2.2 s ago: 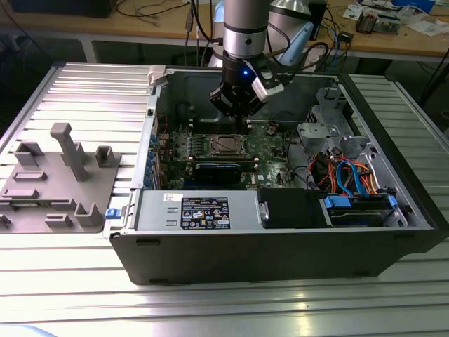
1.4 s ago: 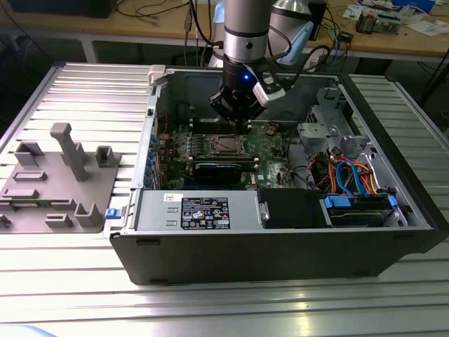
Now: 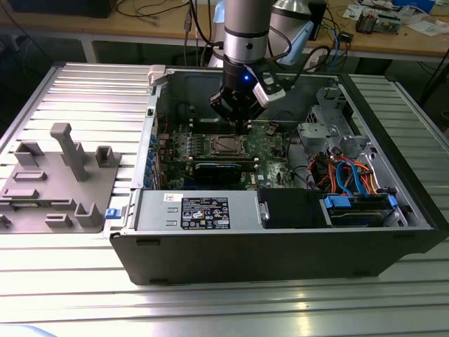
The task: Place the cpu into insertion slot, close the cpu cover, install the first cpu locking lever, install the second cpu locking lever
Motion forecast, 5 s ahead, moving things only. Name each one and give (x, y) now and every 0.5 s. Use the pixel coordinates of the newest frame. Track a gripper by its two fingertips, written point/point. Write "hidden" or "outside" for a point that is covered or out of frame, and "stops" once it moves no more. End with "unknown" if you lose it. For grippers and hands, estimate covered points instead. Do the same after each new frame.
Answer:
gripper: (238, 134)/(238, 134) (239, 138)/(239, 138) (239, 136)/(238, 136) (237, 138)/(237, 138) (236, 138)/(236, 138) (236, 138)/(236, 138) (236, 138)/(236, 138) (236, 141)/(236, 141) (236, 141)/(235, 141) (232, 141)/(232, 141) (230, 143)/(230, 143)

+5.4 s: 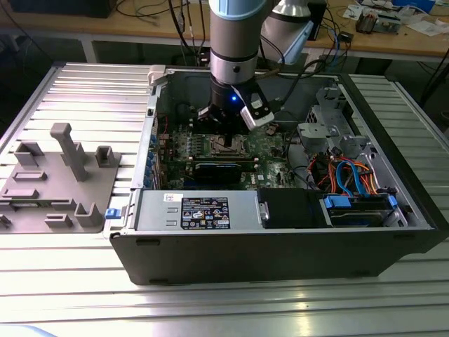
gripper: (228, 144)/(228, 144) (228, 145)/(227, 145) (228, 145)/(227, 145) (228, 145)/(227, 145) (226, 145)/(226, 145) (222, 148)/(222, 148) (222, 149)/(222, 149) (221, 150)/(221, 150) (220, 152)/(219, 152) stops

